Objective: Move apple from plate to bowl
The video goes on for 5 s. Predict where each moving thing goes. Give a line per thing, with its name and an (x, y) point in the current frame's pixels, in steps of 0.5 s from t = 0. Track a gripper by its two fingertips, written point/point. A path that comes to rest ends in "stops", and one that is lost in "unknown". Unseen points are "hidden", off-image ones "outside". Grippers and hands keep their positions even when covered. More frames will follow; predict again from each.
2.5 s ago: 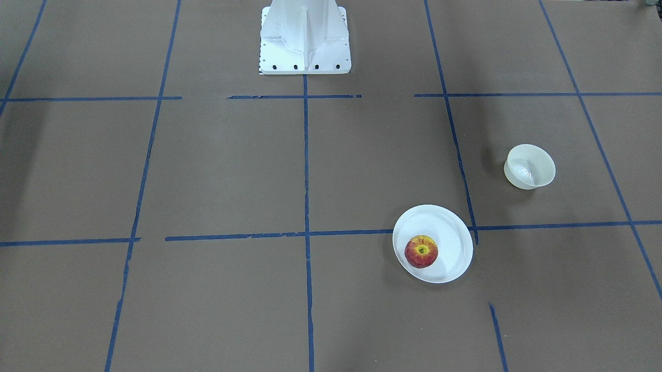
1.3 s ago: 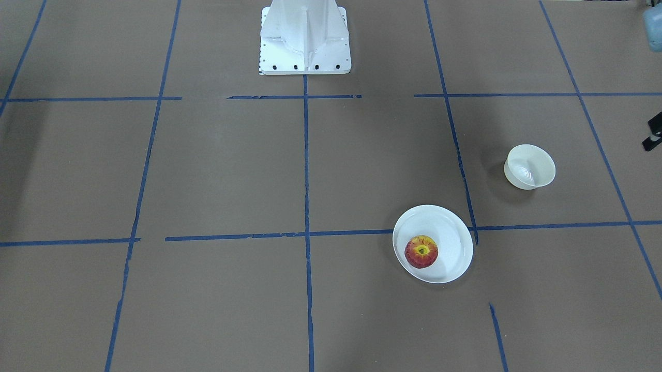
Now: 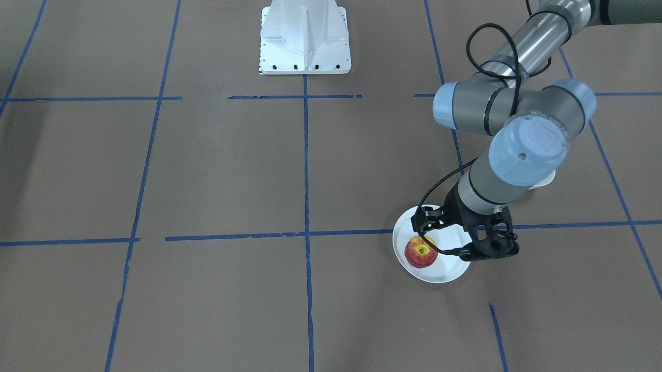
red-yellow apple: (421, 251) (421, 251) (421, 251) (421, 251) (421, 251) (451, 226) (482, 204) (513, 188) (544, 171) (552, 165) (547, 162)
robot's left gripper: (451, 238)/(411, 242) (442, 245)/(403, 250) (436, 245)/(399, 250) (434, 246)/(398, 250) (430, 248)/(402, 252) (453, 243)/(423, 246) (499, 185)/(468, 186) (554, 142)/(526, 141) (560, 159)/(534, 160) (556, 168)/(531, 169) (550, 161)/(526, 161)

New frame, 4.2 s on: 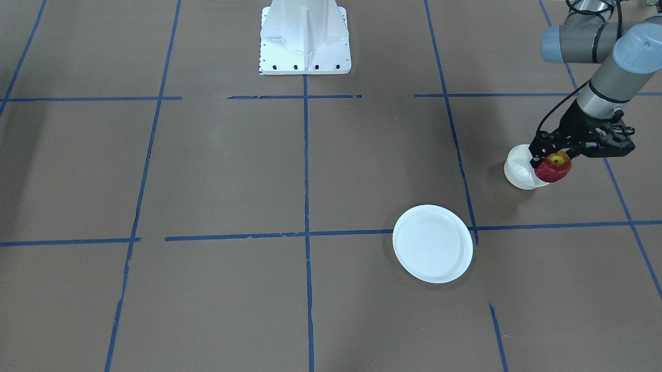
red-yellow apple: (553, 166) (551, 164) (545, 160) (537, 156) (529, 161) stops
robot's left gripper: (557, 166)/(532, 167) (556, 167)/(531, 168) (546, 157)/(523, 158) (538, 155)/(515, 156) (542, 154)/(512, 156) (540, 149)/(509, 148) (593, 151)/(556, 143) outside/(619, 143) outside outside outside

